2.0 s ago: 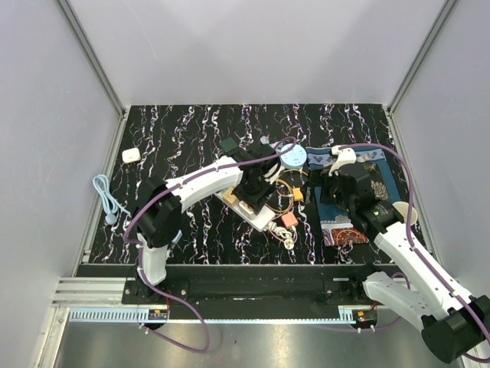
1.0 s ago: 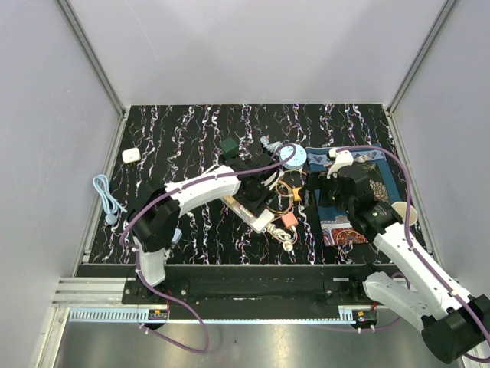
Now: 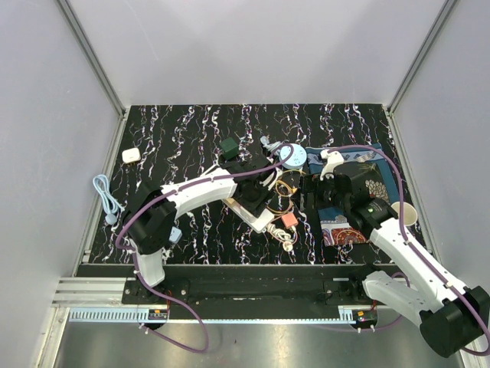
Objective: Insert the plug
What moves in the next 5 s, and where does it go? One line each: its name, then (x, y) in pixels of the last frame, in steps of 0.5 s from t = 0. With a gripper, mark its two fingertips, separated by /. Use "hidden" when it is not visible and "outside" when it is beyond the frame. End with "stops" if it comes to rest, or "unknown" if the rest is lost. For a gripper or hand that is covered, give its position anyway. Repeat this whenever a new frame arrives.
white power strip: (240, 200) (240, 200) (232, 197) (223, 194) (216, 188) (209, 182) (202, 175) (192, 162) (180, 146) (178, 141) (178, 141)
left gripper: (244, 202)/(257, 214) (240, 186)/(256, 197) (222, 176)/(234, 192) (200, 168)/(208, 190) (205, 178)/(208, 199) (217, 194)/(216, 211) (230, 210)/(224, 223) (222, 201)/(212, 211) (205, 178)/(193, 186) (180, 179)/(167, 195) (165, 200)/(153, 215)
right gripper: (303, 179)/(302, 209) (296, 182)/(297, 212) (271, 190)/(277, 217) (240, 200)/(252, 222) (246, 194)/(257, 216) (264, 185)/(270, 207) (282, 175)/(284, 199) (287, 173)/(288, 198) (287, 173)/(289, 199) (285, 175)/(287, 201) (285, 176)/(286, 202)

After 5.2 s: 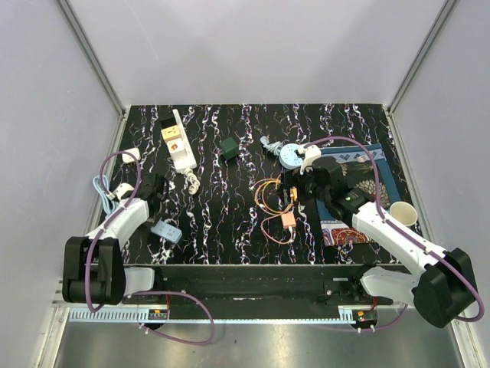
light blue power strip: (158, 227) (156, 222) (165, 186) (197, 181) (218, 190) (221, 212) (220, 218) stops
left gripper: (162, 209)/(151, 222) (158, 211)/(149, 222) (172, 178)/(162, 188) (209, 172)/(200, 182) (225, 180)/(231, 191) (223, 201)/(234, 209) (223, 203)/(239, 216) (220, 157)/(237, 160) (220, 145)/(236, 144) (220, 148)/(237, 147) (222, 153)/(236, 150)
right gripper: (285, 176)/(286, 202) (285, 176)/(286, 202) (287, 175)/(287, 201) (294, 174)/(294, 200) (301, 175)/(301, 201) (299, 177)/(299, 205) (297, 178)/(297, 207) (297, 177)/(297, 205) (294, 179)/(295, 207) (290, 180)/(292, 209) (288, 175)/(289, 204)

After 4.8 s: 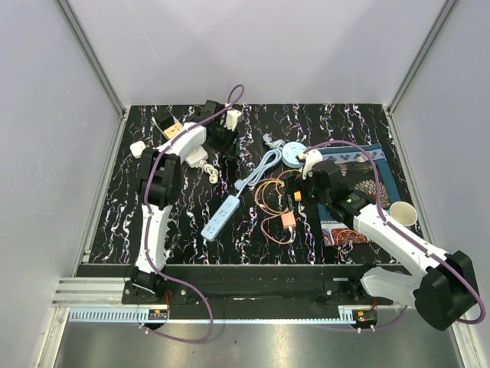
dark green cube plug: (229, 149) (231, 148) (240, 159) (249, 171) (253, 176) (253, 181) (256, 184) (259, 187) (259, 194) (257, 195) (247, 195)
left gripper: (221, 152)/(236, 153) (224, 156)/(237, 147) (234, 160)/(244, 162) (243, 165)/(253, 180) (247, 170)/(256, 185) (248, 174)/(256, 190) (244, 175)/(250, 196) (238, 176)/(244, 203) (250, 176)/(247, 211) (252, 182)/(249, 211) (246, 185)/(246, 207)
right gripper: (289, 180)/(291, 209) (286, 166)/(286, 195) (287, 153)/(284, 185) (287, 147)/(284, 182) (284, 145)/(279, 181) (275, 150)/(266, 179) (270, 161)/(265, 185) (266, 172)/(268, 194) (262, 183)/(269, 203) stops

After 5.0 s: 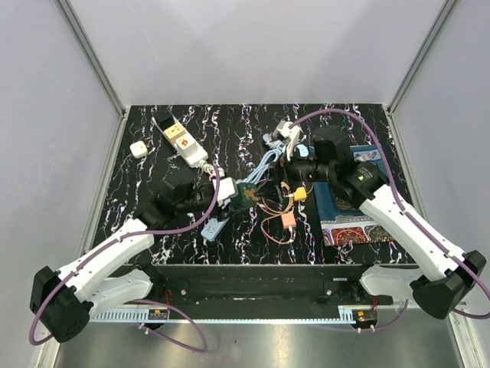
dark green cube plug: (246, 195) (243, 194) (242, 194) (236, 198) (231, 202) (225, 206) (223, 202) (222, 201) stops
left gripper: (245, 186)/(246, 206) (241, 186)/(248, 202) (240, 186)/(247, 202) (198, 188)/(220, 197) (155, 190)/(192, 192) (115, 192)/(166, 188) stops
right gripper: (260, 183)/(270, 202) (248, 175)/(251, 198) (242, 179)/(247, 197) (233, 186)/(242, 202) (224, 194)/(236, 208) (215, 200)/(231, 213) (213, 197)/(229, 210) (212, 195)/(228, 209) stops

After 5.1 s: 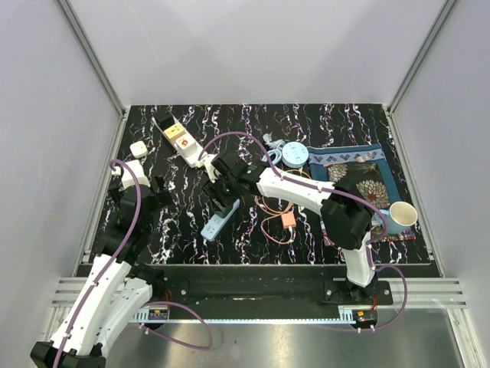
left gripper: (114, 192)/(165, 189) (114, 192)/(165, 189) (114, 192)/(165, 189) (114, 192)/(165, 189) (114, 192)/(165, 189) (114, 192)/(165, 189) (114, 192)/(166, 188) (118, 183)/(164, 180) (126, 160)/(156, 156) (130, 150)/(149, 144) (131, 152)/(148, 146)
right gripper: (210, 194)/(226, 207) (211, 195)/(227, 209) (212, 196)/(228, 209) (212, 200)/(229, 213) (211, 201)/(229, 214) (212, 202)/(229, 215) (211, 202)/(229, 215) (217, 195)/(236, 213) (242, 182)/(252, 207) (256, 173)/(261, 203) (256, 175)/(262, 204)

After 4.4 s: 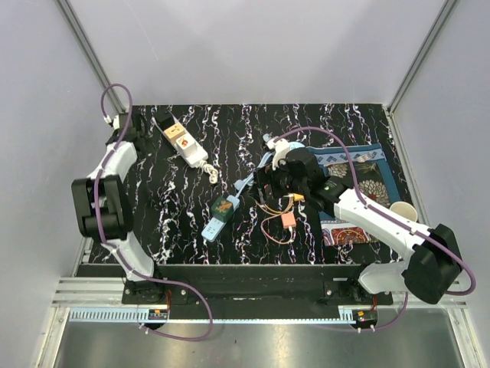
left gripper: (130, 149)/(149, 144) (131, 152)/(148, 145) (131, 154)/(147, 147) (129, 154)/(145, 147) (128, 153)/(143, 147) (128, 152)/(142, 147) (127, 151)/(142, 147) (127, 151)/(142, 146) (136, 163)/(151, 157) (159, 188)/(174, 182) (173, 210)/(190, 205)

